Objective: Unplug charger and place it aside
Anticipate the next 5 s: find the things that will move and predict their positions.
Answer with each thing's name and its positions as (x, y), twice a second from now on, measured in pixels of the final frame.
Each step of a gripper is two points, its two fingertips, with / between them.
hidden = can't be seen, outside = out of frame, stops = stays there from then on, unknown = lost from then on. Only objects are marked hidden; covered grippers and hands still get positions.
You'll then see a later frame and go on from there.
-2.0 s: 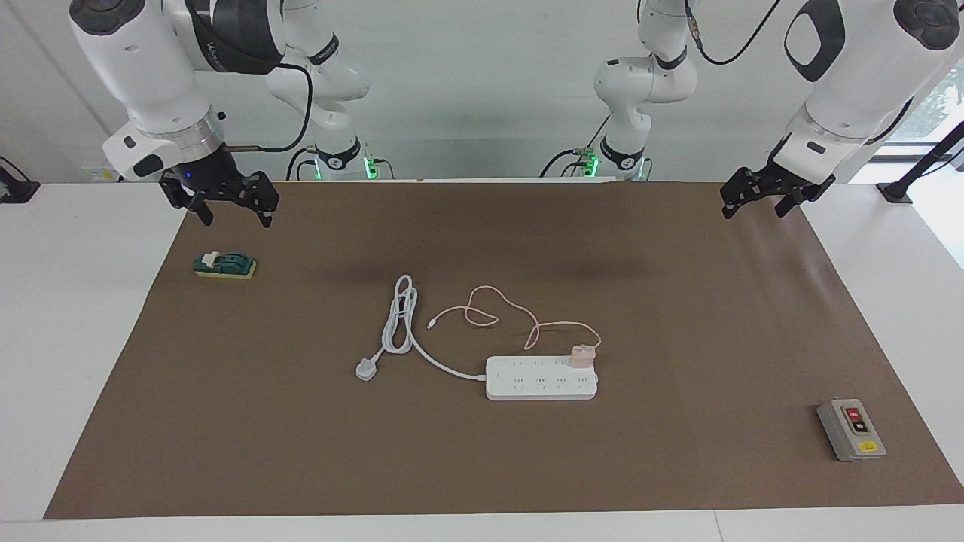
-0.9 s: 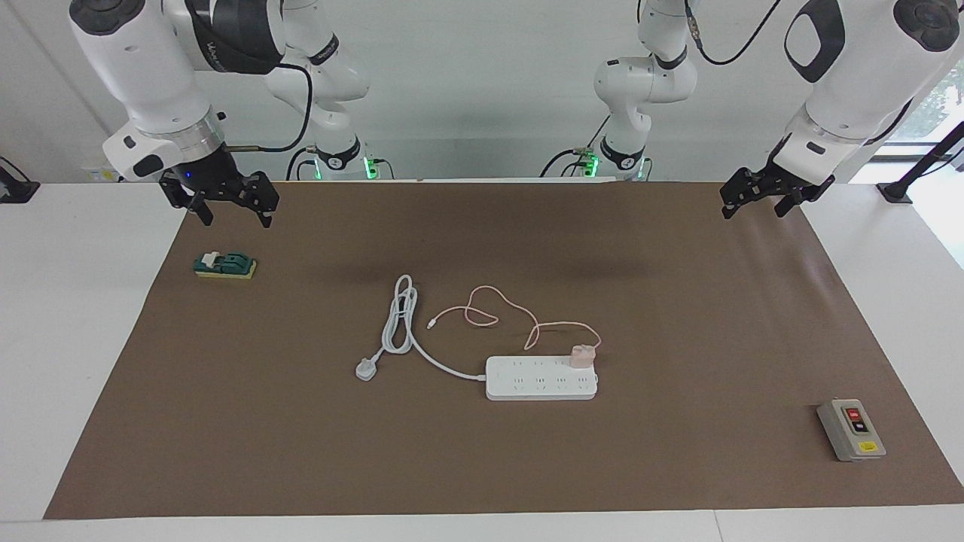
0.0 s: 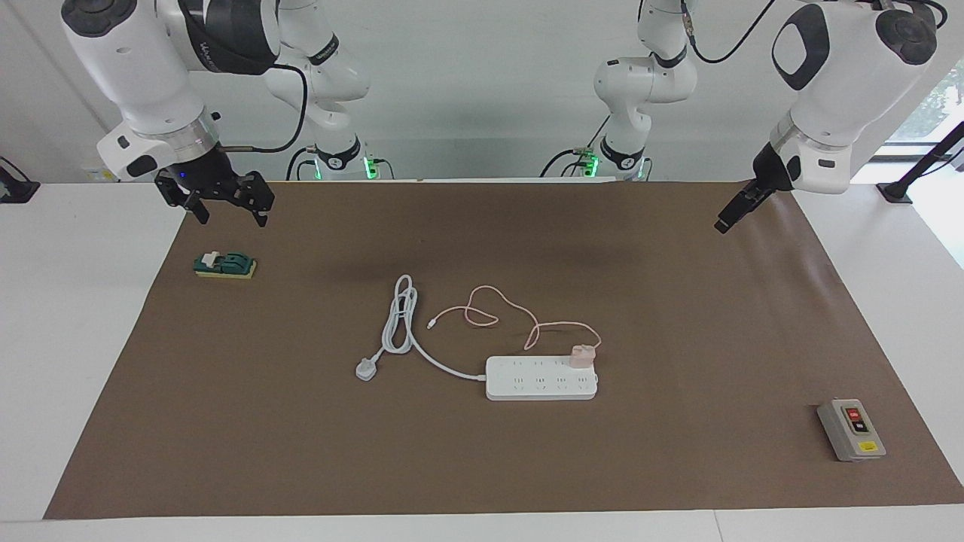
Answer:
robot's left gripper: (724, 227)/(753, 203) (716, 261)/(713, 224) (669, 312)/(651, 272) (623, 359)/(604, 319) (606, 372)/(586, 332) (593, 378)/(575, 340) (596, 385)/(578, 348) stops
robot's right gripper: (208, 219)/(262, 222) (238, 211)/(277, 234) (300, 201)/(309, 239) (330, 201)/(329, 241) (352, 224)/(348, 264) (398, 270)/(397, 311) (444, 322)/(447, 366) (477, 325)/(483, 367) (490, 332)/(495, 372) (498, 337)/(502, 376) (497, 347)/(500, 385)

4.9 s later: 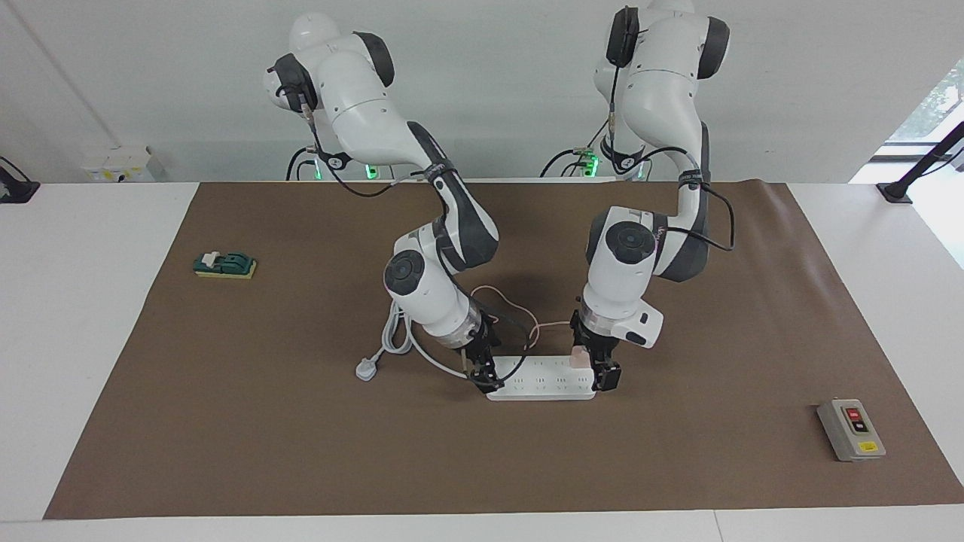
robot's right gripper: (497, 347)/(500, 385) (503, 343)/(507, 381) (506, 341)/(511, 380) (506, 346)/(512, 386) (508, 349)/(513, 389) (509, 350)/(515, 390) (509, 350)/(515, 390) (510, 350)/(516, 390) (510, 353)/(515, 393) stops

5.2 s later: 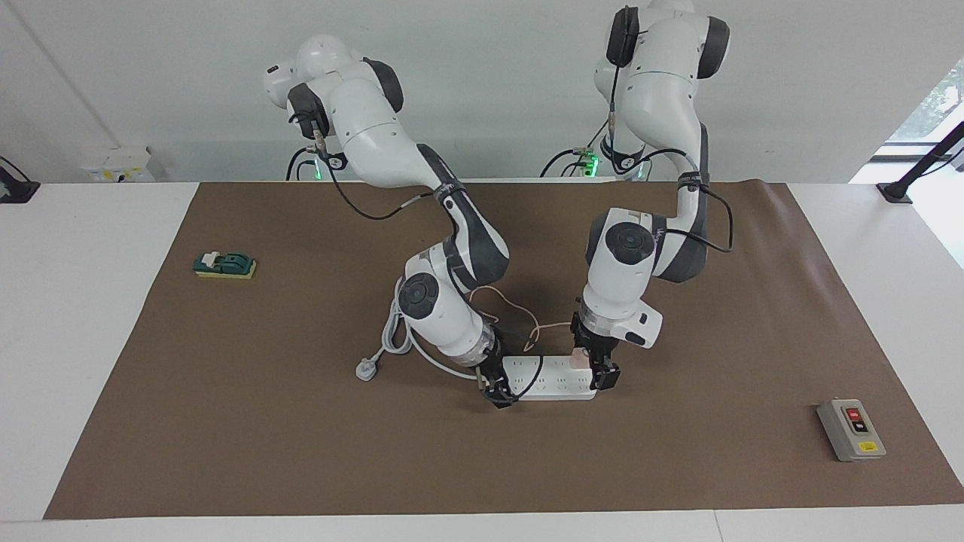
pink charger with cable: (583, 355) (583, 355) (583, 355) (583, 355) (591, 344) (605, 321) (617, 298) (630, 275) (637, 263) stops
robot's left gripper: (596, 387)/(580, 355) (586, 370)/(580, 356) (586, 370)/(580, 356) (587, 368)/(581, 355) (610, 344)/(603, 331) (613, 331)/(606, 318) (637, 297)/(637, 283) (634, 281)/(645, 273) (637, 265)/(651, 262) stops
robot's right gripper: (509, 360)/(513, 399) (509, 362)/(513, 399) (509, 362)/(513, 399) (509, 362)/(513, 399) (509, 362)/(513, 399) (509, 361)/(514, 399) (508, 354)/(514, 394) (472, 342)/(478, 384) (383, 308)/(397, 350) (318, 274)/(347, 307) (251, 261)/(294, 282)

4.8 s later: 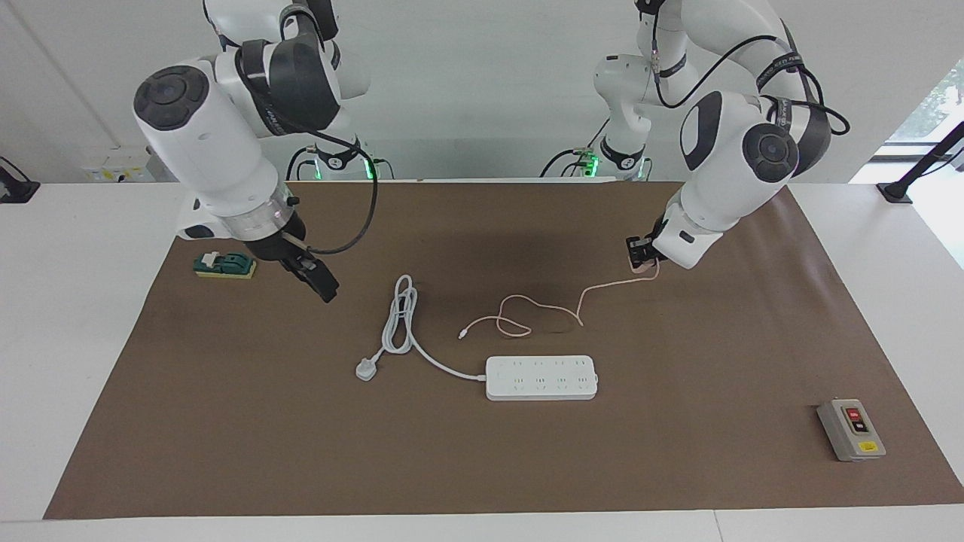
pink charger with cable: (637, 259) (637, 259) (668, 271) (711, 294) (736, 320) (746, 328) stops
robot's left gripper: (637, 264)/(651, 262) (637, 264)/(651, 262) (667, 273)/(681, 270) (716, 298)/(727, 293) (737, 309)/(749, 298) (736, 309)/(760, 290) (749, 279)/(781, 262) (759, 226)/(798, 214) (756, 212)/(798, 203) (751, 213)/(796, 206) (746, 216)/(791, 211)
robot's right gripper: (287, 266)/(324, 294) (231, 254)/(282, 269) (227, 232)/(281, 243) (234, 209)/(289, 214) (220, 206)/(274, 210) (211, 207)/(265, 211) stops

